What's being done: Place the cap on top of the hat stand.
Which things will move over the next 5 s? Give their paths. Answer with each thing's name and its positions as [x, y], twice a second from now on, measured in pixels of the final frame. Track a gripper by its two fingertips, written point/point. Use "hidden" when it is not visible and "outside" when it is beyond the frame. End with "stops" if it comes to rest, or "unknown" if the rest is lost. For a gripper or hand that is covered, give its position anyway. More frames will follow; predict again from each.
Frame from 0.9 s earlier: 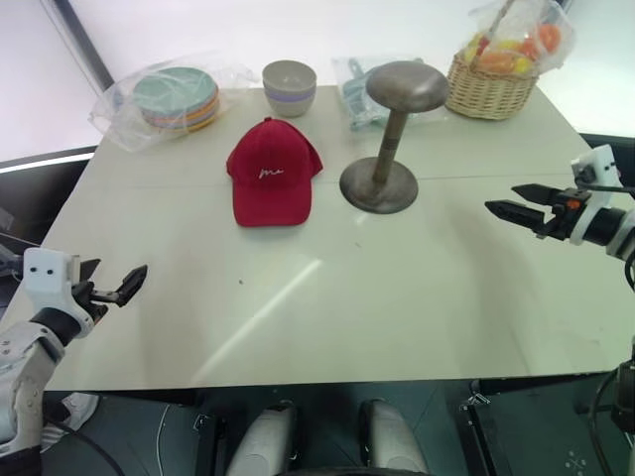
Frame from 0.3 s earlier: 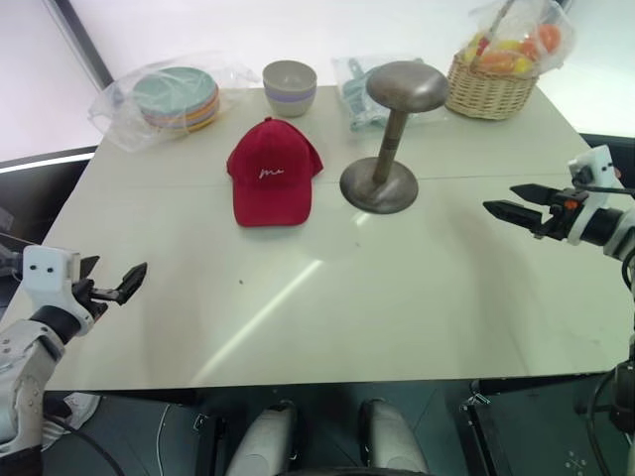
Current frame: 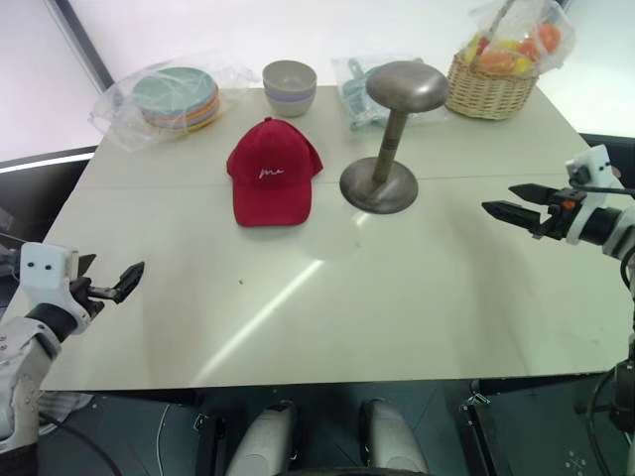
red baseball cap: [273, 172] [273, 172] [273, 172] [273, 172] [273, 172] [273, 170] [274, 165] [296, 129] [351, 50] [408, 31] [426, 81]
left gripper: [96, 255]/[144, 262] [87, 258]/[137, 271] [72, 234]/[122, 253] [153, 222]/[182, 247] [234, 209]/[241, 242] [274, 203]/[272, 231] [275, 193]/[273, 207] [295, 150]/[293, 157] [341, 58]/[342, 65] [388, 35]/[389, 44] [412, 90]/[412, 101]
right gripper: [508, 188]/[481, 204] [486, 184]/[463, 203] [427, 177]/[414, 206] [441, 174]/[425, 203] [456, 172]/[437, 201] [463, 169]/[443, 198] [465, 169]/[443, 197] [485, 155]/[460, 183] [531, 122]/[500, 151] [578, 97]/[543, 126] [604, 99]/[566, 128]

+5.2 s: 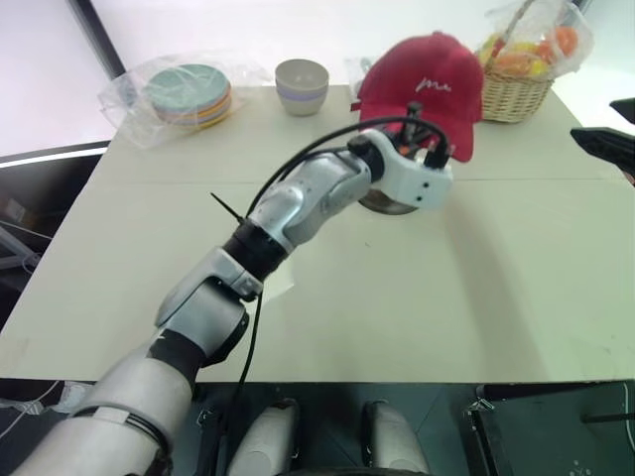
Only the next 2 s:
red baseball cap: [421, 96] [416, 123] [412, 126] [408, 129] [403, 131]
left gripper: [416, 105]/[415, 116] [416, 136]/[415, 146] [408, 148]/[405, 188] [358, 101]/[369, 151] [279, 29]/[315, 73]
right gripper: [609, 103]/[570, 132] [606, 110]/[568, 137] [607, 108]/[569, 136] [601, 104]/[563, 132] [590, 100]/[553, 126]

